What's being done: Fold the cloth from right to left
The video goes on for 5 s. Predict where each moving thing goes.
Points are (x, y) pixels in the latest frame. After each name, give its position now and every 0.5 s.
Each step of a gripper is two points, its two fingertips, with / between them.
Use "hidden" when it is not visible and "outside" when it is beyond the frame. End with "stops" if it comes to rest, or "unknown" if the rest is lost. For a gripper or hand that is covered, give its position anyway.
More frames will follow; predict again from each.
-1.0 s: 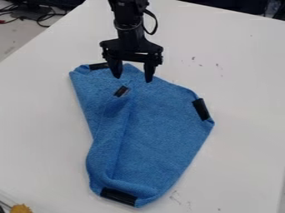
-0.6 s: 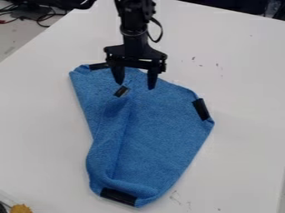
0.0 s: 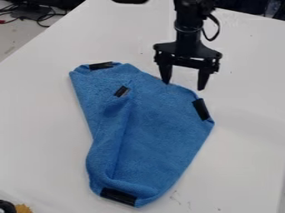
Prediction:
blue cloth with black tape: (138, 128) (138, 128) (138, 128) (139, 127) (140, 127) (142, 126) (146, 125) (149, 123) (150, 123) (151, 123) (149, 124)
black robot gripper: (167, 84)/(200, 90) (196, 97)/(231, 102) (197, 104)/(232, 109) (198, 108)/(232, 112) (199, 112)/(230, 114) (201, 111)/(231, 112) (205, 109)/(234, 110) (209, 108)/(236, 109) (210, 108)/(225, 108) (210, 108)/(214, 108) (193, 108)/(197, 109)

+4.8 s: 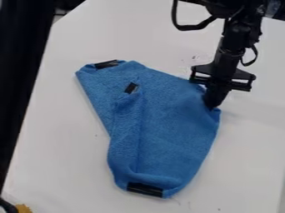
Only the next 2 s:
blue cloth with black tape: (151, 122) (144, 126) (137, 131) (126, 133) (115, 133)
black robot gripper: (208, 108)/(212, 109) (170, 109)/(175, 109) (133, 110)/(137, 109) (101, 118)/(105, 117) (85, 131)/(89, 129)

